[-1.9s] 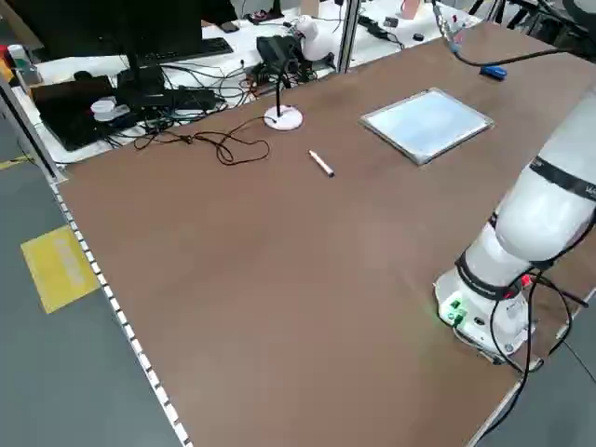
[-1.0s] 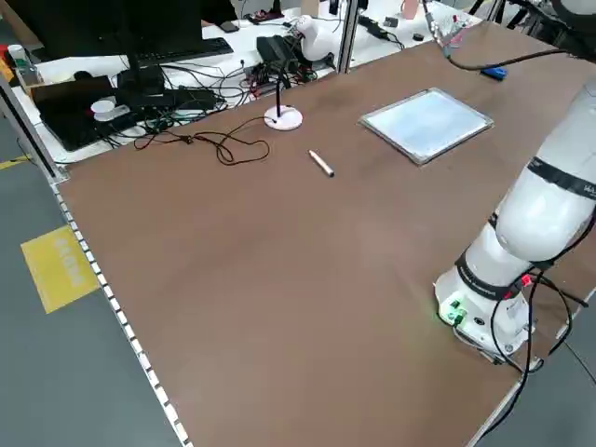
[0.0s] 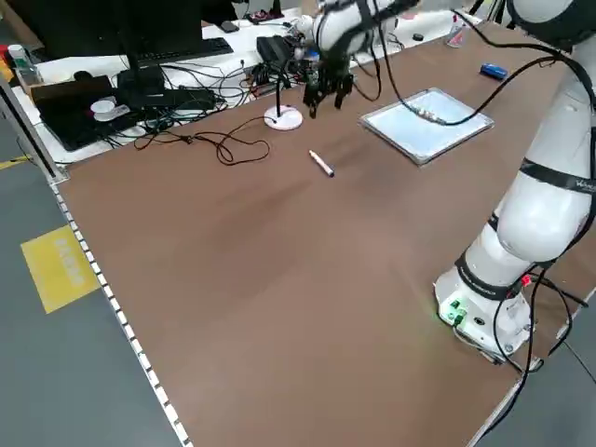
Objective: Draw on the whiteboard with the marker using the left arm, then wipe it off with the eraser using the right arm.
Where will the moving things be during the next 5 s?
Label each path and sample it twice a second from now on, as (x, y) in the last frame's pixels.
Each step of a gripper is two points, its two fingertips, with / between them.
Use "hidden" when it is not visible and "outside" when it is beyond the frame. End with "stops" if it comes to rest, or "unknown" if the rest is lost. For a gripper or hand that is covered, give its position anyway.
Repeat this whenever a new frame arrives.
white marker: (321, 163) (321, 163) (321, 163) (321, 163) (322, 163) (322, 163) (322, 163) (322, 162) (324, 153) (327, 137) (364, 108)
robot's left gripper: (335, 109)/(312, 117) (336, 140)/(315, 147) (335, 153)/(318, 160) (332, 160)/(318, 166) (330, 161)/(318, 166) (329, 164)/(320, 168) (326, 165)/(322, 167) (326, 165)/(322, 167) (325, 163)/(321, 165) (327, 143)/(323, 145) (368, 109)/(365, 113)

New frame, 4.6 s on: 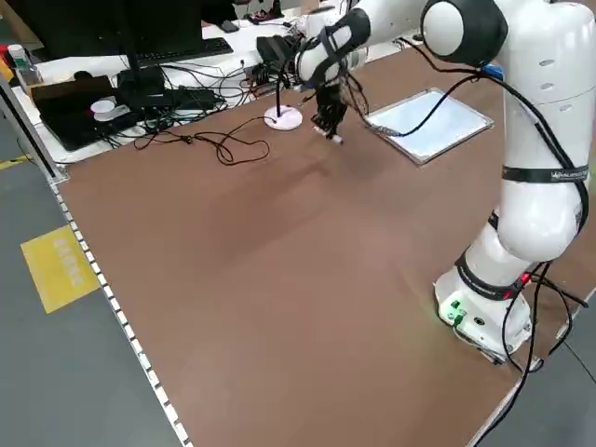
white marker: (328, 134) (373, 102) (419, 70) hidden hidden hidden hidden hidden hidden hidden hidden
robot's left gripper: (333, 136)/(330, 139) (377, 101)/(375, 105) (425, 67)/(425, 71) (449, 60)/(450, 64) (454, 66)/(456, 69) (456, 79)/(459, 82) (451, 89)/(454, 91) (451, 92)/(454, 94) (449, 97)/(453, 100) (447, 99)/(450, 101) (443, 99)/(446, 101)

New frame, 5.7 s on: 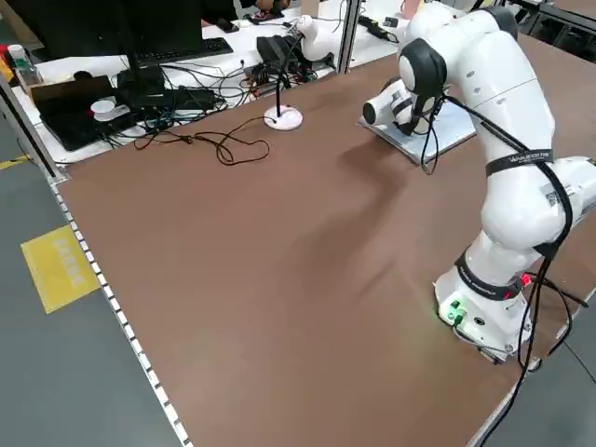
white marker: hidden hidden hidden hidden hidden hidden hidden (418, 73) (402, 71) (376, 84) (350, 109)
robot's left gripper: (437, 98)/(440, 101) (437, 99)/(440, 102) (437, 102)/(440, 104) (435, 102)/(438, 104) (432, 100)/(434, 102) (427, 95)/(430, 97) (425, 77)/(427, 80) (421, 68)/(422, 71) (405, 71)/(403, 74) (377, 86)/(374, 87) (344, 108)/(340, 109)
robot's right gripper: outside outside outside outside outside outside outside outside outside (511, 16)/(503, 21) (509, 36)/(501, 41)

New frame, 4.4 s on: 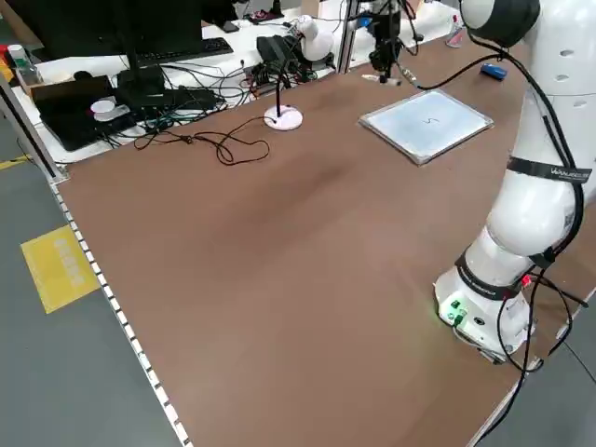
white marker: (381, 79) (355, 104) (329, 129) (330, 140) (331, 150) (332, 160) stops
robot's left gripper: (383, 82)/(381, 84) (349, 103)/(345, 104) (332, 134)/(328, 135) (335, 152)/(331, 154) (334, 158)/(331, 160) (336, 162)/(332, 164) (338, 163)/(332, 166) (339, 163)/(331, 167) (340, 154)/(325, 162) (333, 120)/(312, 128) (328, 75)/(306, 80)
robot's right gripper: (512, 10)/(504, 15) (509, 34)/(501, 39) (505, 43)/(497, 48) (499, 53)/(491, 58) (498, 57)/(490, 62) (500, 57)/(493, 63) (499, 57)/(492, 63) (496, 60)/(489, 66) (495, 61)/(489, 67) (494, 62)/(487, 69) (491, 67)/(486, 72)

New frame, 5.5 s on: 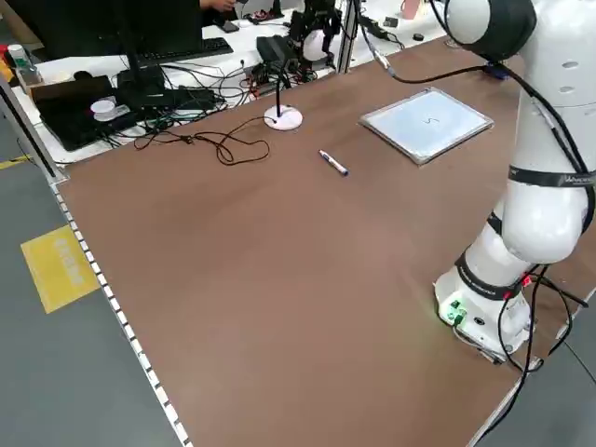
blue eraser: (494, 72) (488, 67) (482, 63) (475, 60) (461, 64) (451, 71) (446, 84) (441, 96) (443, 106) (441, 111) (438, 114)
robot's left gripper: (323, 50)/(299, 54) (324, 32)/(299, 34) (324, 6)/(296, 6) outside outside (368, 6)/(339, 8) (382, 14)/(353, 16) (383, 16)/(354, 19) (378, 13)/(349, 16) stops
robot's right gripper: (490, 68)/(486, 72) (489, 68)/(484, 71) (484, 62)/(477, 65) (470, 57)/(463, 59) (457, 62)/(448, 62) (447, 67)/(438, 66) (439, 84)/(431, 83) (439, 92)/(431, 93) (440, 101)/(432, 103) (440, 107)/(432, 109) (438, 109)/(430, 111)

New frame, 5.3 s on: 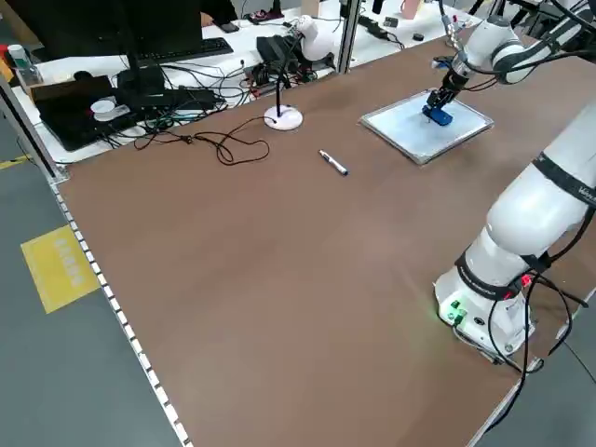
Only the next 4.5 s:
blue eraser: (437, 115) (431, 121) (426, 125) (426, 124) (433, 107) (441, 94) (446, 97) (446, 100) (446, 104) (446, 108)
robot's right gripper: (435, 111)/(426, 113) (429, 116)/(420, 117) (423, 120)/(414, 121) (424, 119)/(414, 119) (430, 106)/(419, 106) (440, 91)/(430, 92) (443, 94)/(435, 97) (442, 97)/(434, 100) (443, 101)/(435, 105) (441, 106)/(433, 109)

